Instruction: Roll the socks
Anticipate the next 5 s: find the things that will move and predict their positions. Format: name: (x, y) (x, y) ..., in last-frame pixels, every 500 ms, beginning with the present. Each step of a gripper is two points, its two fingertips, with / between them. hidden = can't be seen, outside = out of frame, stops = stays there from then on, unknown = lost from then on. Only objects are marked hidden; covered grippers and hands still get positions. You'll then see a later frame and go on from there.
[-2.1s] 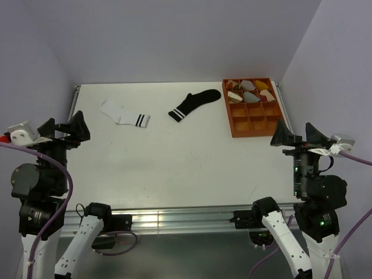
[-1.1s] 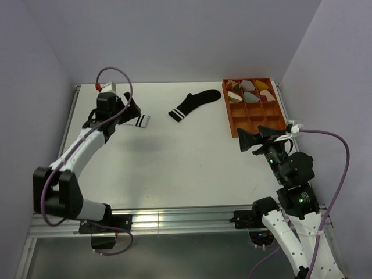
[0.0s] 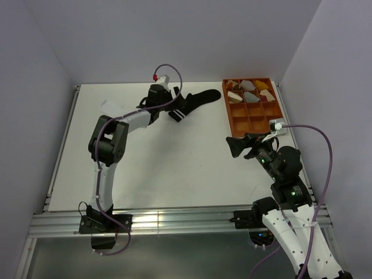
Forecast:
black sock with white stripes: (194, 103) (193, 104) (187, 118) (182, 131) (179, 138) stops
robot's left gripper: (173, 104)/(186, 102) (177, 114)/(190, 111) (174, 132)/(188, 128) (168, 151)/(182, 147) (162, 148)/(178, 143) (119, 132)/(134, 122) (107, 138)/(124, 129) (107, 139)/(124, 129) (107, 139)/(124, 130) (109, 139)/(127, 130) (121, 148)/(136, 139)
robot's right gripper: (227, 137)/(244, 134) (225, 137)/(242, 135) (221, 138)/(237, 135) (211, 142)/(226, 137) (199, 144)/(215, 137) (178, 160)/(188, 147) (167, 164)/(172, 154) (167, 168)/(170, 160) (167, 166)/(170, 159) (169, 162)/(169, 161) (167, 159)/(167, 158)

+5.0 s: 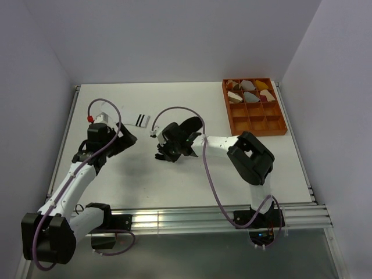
robot's left gripper: (121, 147)/(136, 138) (133, 153)/(146, 145) (144, 154)/(150, 149) (152, 160)/(156, 158) (155, 153)/(159, 151) (155, 152)/(160, 149) (155, 151)/(161, 148) (156, 150)/(162, 146) (149, 151)/(155, 147) (152, 156)/(158, 152) (154, 152)/(161, 149)

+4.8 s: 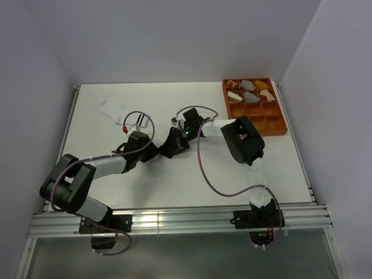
robot's left gripper: (153, 154)/(160, 150) (156, 151)/(161, 148) (158, 150)/(163, 147) (159, 149)/(163, 147) (159, 150)/(163, 148) (160, 149)/(165, 147) (160, 149)/(164, 147) (160, 149)/(164, 147) (160, 149)/(164, 148) (159, 150)/(164, 148) (145, 153)/(152, 148)
robot's right gripper: (168, 155)/(168, 155) (168, 155)/(168, 156) (168, 155)/(169, 155) (173, 145)/(179, 143) (173, 164)/(179, 156) (166, 161)/(173, 151) (166, 160)/(173, 151) (165, 157)/(171, 149) (167, 153)/(172, 147) (167, 152)/(168, 151) (166, 152)/(166, 151)

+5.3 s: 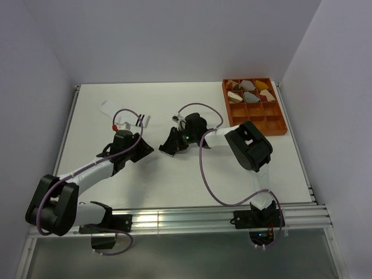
robot's left gripper: (146, 153)/(153, 149) (153, 155)/(160, 150) (157, 152)/(163, 147) (160, 150)/(165, 146) (159, 151)/(165, 146) (157, 154)/(163, 147) (159, 151)/(163, 146) (159, 152)/(164, 147) (160, 153)/(165, 148) (162, 152)/(163, 150) (163, 151)/(165, 150)

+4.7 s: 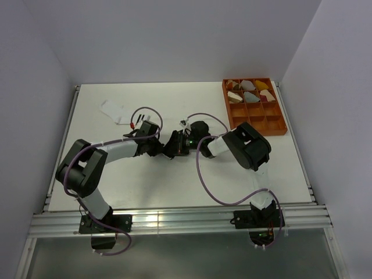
robot's left gripper: (162, 151)/(163, 150) (163, 151)/(165, 150) (165, 150)/(166, 149) (166, 150)/(167, 149) (166, 150)/(167, 149) (166, 150)/(167, 149) (166, 150)/(167, 149) (162, 151)/(166, 149) (153, 153)/(159, 147) (158, 150)/(164, 145) (163, 155)/(168, 150)
robot's right gripper: (166, 154)/(167, 154) (170, 149)/(176, 147) (168, 164)/(175, 157) (170, 162)/(175, 154) (168, 161)/(173, 154) (167, 159)/(172, 152) (169, 153)/(170, 152) (170, 154)/(171, 153) (173, 155)/(174, 154) stops

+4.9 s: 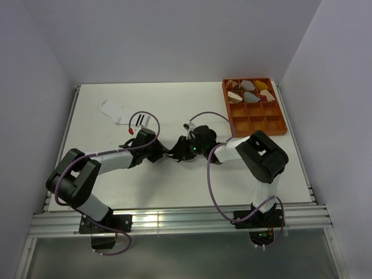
robot's right gripper: (174, 156)/(175, 156) (174, 156)/(175, 156) (173, 156)/(175, 156) (181, 141)/(188, 141) (187, 140)/(194, 140) (184, 136)/(191, 136) (183, 135)/(190, 135) (189, 141)/(196, 139) (177, 158)/(183, 150) (174, 164)/(179, 156) (174, 165)/(177, 162)

